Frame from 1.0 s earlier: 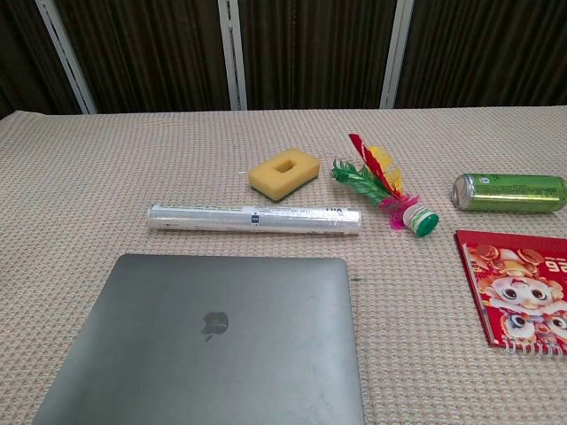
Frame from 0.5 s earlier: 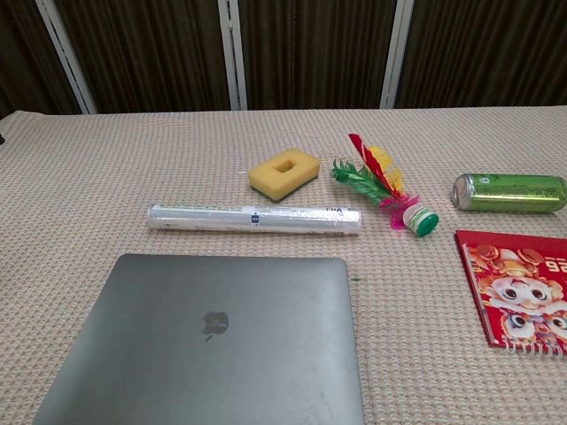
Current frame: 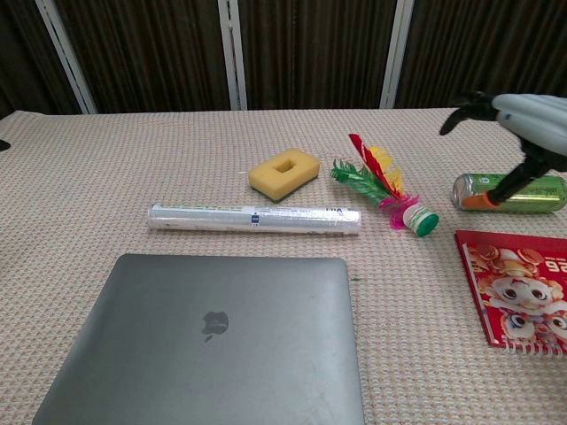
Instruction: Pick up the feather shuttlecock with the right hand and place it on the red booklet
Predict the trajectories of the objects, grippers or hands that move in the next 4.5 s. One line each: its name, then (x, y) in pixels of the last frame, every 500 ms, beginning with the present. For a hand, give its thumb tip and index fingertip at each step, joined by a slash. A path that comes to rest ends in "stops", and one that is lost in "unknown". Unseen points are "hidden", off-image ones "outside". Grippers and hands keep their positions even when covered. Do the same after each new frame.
colorful feather shuttlecock: (386, 187) (386, 187) (386, 187) (386, 187) (386, 188) (383, 187) (382, 164) (407, 144) (435, 165) (457, 173)
left robot hand: (0, 205)/(10, 146) (0, 218)/(19, 160) (0, 223)/(25, 166) (0, 226)/(27, 168) (0, 224)/(21, 166) (0, 226)/(23, 167) (0, 230)/(27, 172) (0, 235)/(35, 177) (0, 236)/(41, 177) (0, 238)/(46, 178)
right robot hand: (463, 203)/(441, 134) (385, 189)/(370, 134) (385, 190)/(370, 131) (379, 194)/(366, 130) (378, 209)/(367, 152) (375, 208)/(372, 169) (364, 170)/(372, 146) (394, 124)/(415, 103) (418, 138)/(441, 116) (444, 131)/(482, 73)

